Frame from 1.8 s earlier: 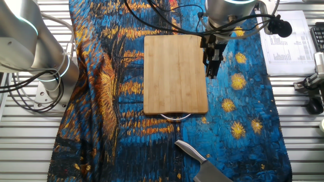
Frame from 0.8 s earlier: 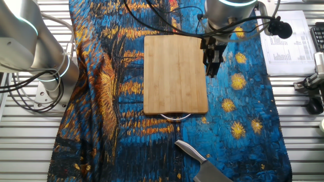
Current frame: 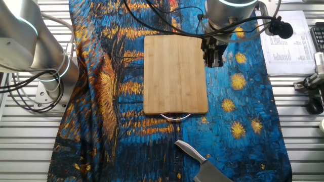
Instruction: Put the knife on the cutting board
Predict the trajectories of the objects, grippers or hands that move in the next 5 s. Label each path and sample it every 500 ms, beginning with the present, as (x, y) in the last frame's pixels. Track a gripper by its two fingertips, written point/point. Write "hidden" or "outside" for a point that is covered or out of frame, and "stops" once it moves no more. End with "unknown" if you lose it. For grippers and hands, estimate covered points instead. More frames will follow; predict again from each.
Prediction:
gripper: (207, 60)/(208, 65) (208, 63)/(208, 63) (207, 63)/(207, 63) (207, 63)/(207, 63) (207, 65)/(207, 65) (207, 71)/(207, 71) (207, 77)/(207, 77) (208, 90)/(208, 90) (213, 103)/(213, 103) (213, 110)/(213, 110) (210, 115)/(210, 115)

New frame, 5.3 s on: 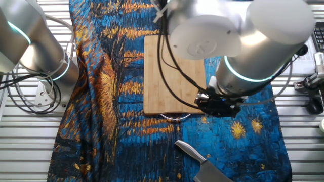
gripper: (209, 115)/(209, 115) (209, 115)/(209, 115) (208, 120)/(208, 120) (208, 134)/(208, 134) (209, 148)/(215, 147) (209, 149)/(215, 147) (208, 149)/(213, 146) (209, 153)/(213, 149) (212, 155)/(216, 151) (210, 157)/(214, 153) (206, 158)/(214, 151)

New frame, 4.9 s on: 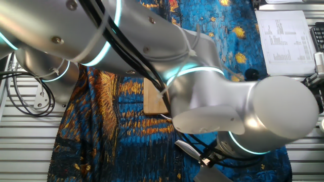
gripper: (206, 157)/(213, 151) (205, 158)/(215, 151) (205, 160)/(213, 152) (205, 163)/(211, 153) (205, 163)/(212, 153) (205, 162)/(212, 152) (205, 162)/(212, 153) (204, 162)/(211, 154) (199, 162)/(206, 154) stops

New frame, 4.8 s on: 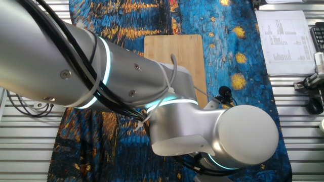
steel cleaver knife: (209, 172) (209, 172) (209, 172) (209, 172) (209, 172) (209, 172) (209, 172) (211, 171) (212, 170) (213, 167) (214, 163)
gripper: (199, 162)/(206, 154) (198, 163)/(205, 154) (198, 163)/(205, 154) (198, 163)/(204, 154) (198, 163)/(204, 154) (198, 163)/(205, 155) (199, 162)/(203, 157) (199, 162)/(203, 157) (200, 160)/(204, 156) (204, 155)/(208, 151) (205, 145)/(210, 141)

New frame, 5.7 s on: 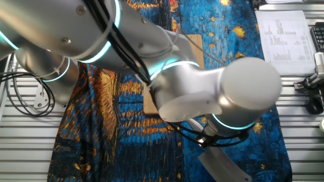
steel cleaver knife: (215, 156) (215, 156) (215, 152) (216, 146) (215, 138) (215, 136) (215, 135) (216, 126) (215, 115) (211, 102) (210, 101)
gripper: (207, 141)/(211, 138) (207, 142)/(212, 138) (207, 140)/(212, 136) (208, 130)/(213, 127) (207, 119)/(213, 116) (207, 118)/(212, 115) (207, 118)/(213, 115) (209, 108)/(214, 106) (208, 97)/(214, 95) (206, 86)/(212, 85) (206, 85)/(212, 84)

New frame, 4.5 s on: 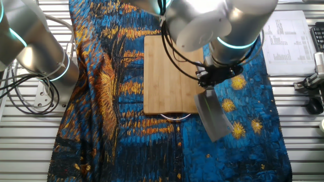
steel cleaver knife: (211, 102) (210, 101) (209, 99) (208, 92) (208, 88) (207, 85) (207, 82) (202, 76) (194, 72) (191, 70) (190, 69)
gripper: (206, 86)/(212, 85) (206, 85)/(212, 84) (206, 85)/(212, 83) (206, 76)/(212, 75) (205, 68)/(210, 67) (204, 68)/(210, 67) (205, 68)/(210, 67) (202, 63)/(208, 63) (195, 60)/(201, 60) (192, 57)/(197, 58) (190, 57)/(195, 58)

